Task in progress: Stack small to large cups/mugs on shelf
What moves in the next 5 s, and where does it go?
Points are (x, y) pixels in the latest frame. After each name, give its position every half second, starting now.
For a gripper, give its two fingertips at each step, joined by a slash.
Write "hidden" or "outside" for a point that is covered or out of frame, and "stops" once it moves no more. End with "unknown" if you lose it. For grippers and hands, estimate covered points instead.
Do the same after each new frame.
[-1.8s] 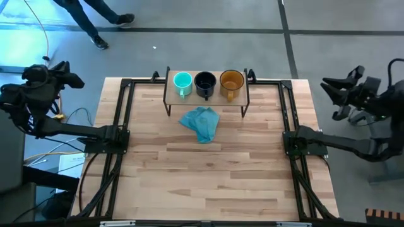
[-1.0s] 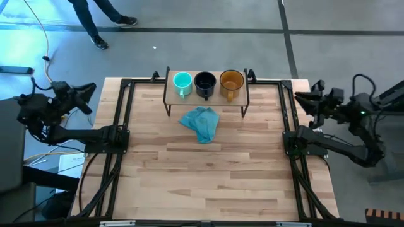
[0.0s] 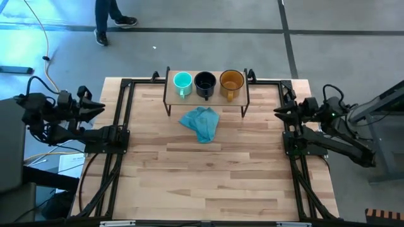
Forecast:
robot's left gripper: (106, 105)/(105, 108) (118, 109)/(118, 113) (131, 116)/(130, 119) (138, 119)/(136, 122) (140, 120)/(139, 123) (141, 122)/(140, 125) (148, 125)/(147, 128) (149, 126)/(148, 128) (149, 125)/(148, 127) (147, 122)/(146, 125) (149, 121)/(148, 124)
robot's right gripper: (274, 113)/(273, 110) (276, 116)/(275, 113) (278, 127)/(276, 124) (274, 133)/(273, 130) (275, 137)/(273, 134) (276, 141)/(274, 138) (265, 146)/(263, 143) (269, 148)/(267, 145) (275, 150)/(274, 147) (283, 147)/(282, 143) (260, 138)/(259, 135)

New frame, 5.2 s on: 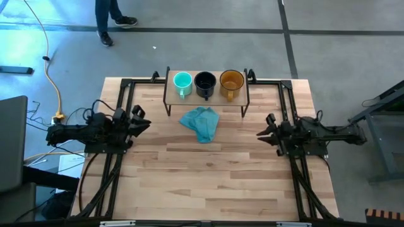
robot's left gripper: (151, 122)/(150, 125) (154, 125)/(154, 127) (158, 129)/(158, 131) stops

